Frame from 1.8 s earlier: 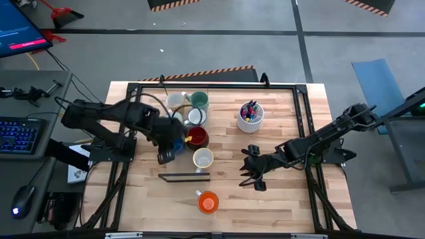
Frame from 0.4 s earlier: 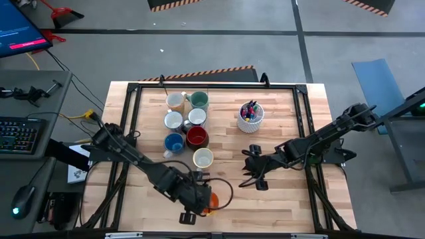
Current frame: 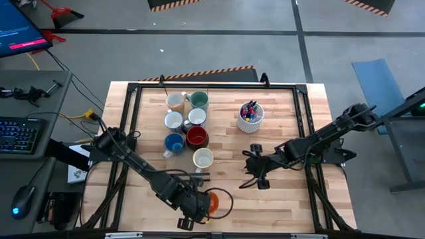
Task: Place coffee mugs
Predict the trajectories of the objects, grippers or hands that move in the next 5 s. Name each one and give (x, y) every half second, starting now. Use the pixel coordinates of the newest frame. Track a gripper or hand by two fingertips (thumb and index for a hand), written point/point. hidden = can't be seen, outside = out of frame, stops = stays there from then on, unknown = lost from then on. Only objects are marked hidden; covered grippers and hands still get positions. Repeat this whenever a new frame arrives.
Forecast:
white mug with orange interior: (208, 202) (208, 202) (208, 202) (207, 201) (207, 201) (207, 201) (199, 195) (189, 186) (171, 163) (162, 149) (170, 155)
robot's left gripper: (200, 204)/(199, 210) (204, 206)/(202, 211) (204, 207)/(202, 212) (206, 209)/(204, 214) (207, 210)/(205, 215) (207, 210)/(205, 213) (202, 205)/(202, 205) (184, 197)/(184, 197) (173, 169)/(173, 169) (164, 162)/(164, 162) (171, 171)/(171, 171)

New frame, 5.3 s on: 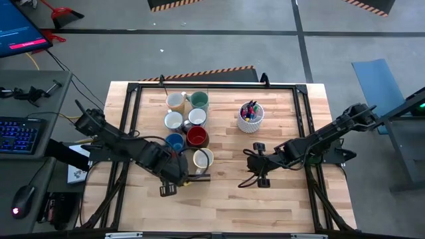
white mug with orange interior: (173, 159) (177, 160) (178, 157) (180, 159) (182, 160) (184, 162) stops
robot's left gripper: (174, 173)/(174, 173) (177, 169)/(177, 169) (177, 164)/(177, 164) (179, 166)/(179, 166) (183, 166)/(183, 166) (185, 169)/(185, 169) stops

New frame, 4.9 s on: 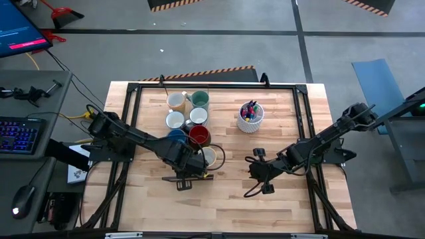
robot's left gripper: (186, 169)/(186, 172) (185, 168)/(186, 172) (184, 168)/(185, 173) (184, 168)/(184, 173) (184, 164)/(185, 169) (182, 162)/(182, 167) (179, 156)/(180, 161) (185, 158)/(185, 163) (188, 163)/(187, 165) (182, 166)/(182, 168) (177, 165)/(177, 166)

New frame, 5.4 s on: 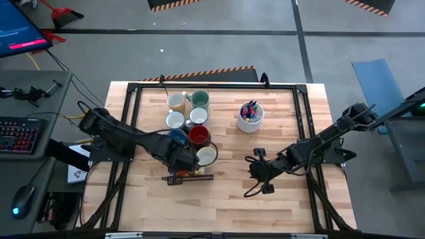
robot's left gripper: (178, 163)/(179, 165) (172, 151)/(172, 153) (157, 155)/(157, 157) (156, 158)/(156, 160) (156, 158)/(156, 160) (156, 158)/(156, 160) (147, 166)/(146, 168) (150, 174)/(149, 177) (152, 178)/(152, 180) stops
robot's right gripper: (250, 177)/(249, 173) (240, 165)/(240, 161) (225, 154)/(225, 151) (215, 157)/(215, 154) (212, 162)/(212, 158) (217, 162)/(217, 159) (235, 175)/(235, 172) (240, 181)/(239, 177) (253, 167)/(252, 163) (257, 153)/(257, 150) (261, 151)/(260, 147)

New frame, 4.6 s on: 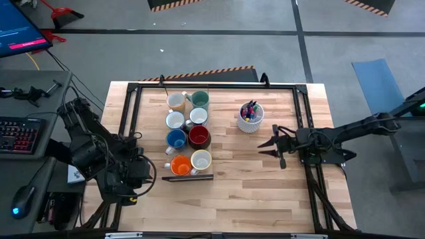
robot's left gripper: (152, 179)/(152, 181) (152, 179)/(152, 181) (152, 179)/(152, 181) (152, 179)/(152, 181) (152, 179)/(152, 181) (152, 179)/(152, 181) (152, 179)/(152, 181) (152, 179)/(152, 181) (167, 168)/(167, 170) (180, 196)/(179, 199) (174, 169)/(173, 171)
robot's right gripper: (258, 152)/(257, 149) (261, 151)/(260, 147) (261, 151)/(260, 147) (264, 149)/(264, 145) (266, 147)/(266, 143) stops

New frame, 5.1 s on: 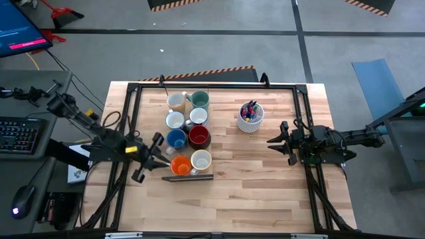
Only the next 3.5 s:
human hand: outside outside outside outside outside outside (3, 217)/(9, 209) (10, 203)/(19, 191)
robot's left gripper: (171, 165)/(170, 167) (164, 147)/(163, 149) (162, 141)/(161, 143) (161, 147)/(160, 149) (162, 146)/(161, 147) (167, 148)/(166, 149) stops

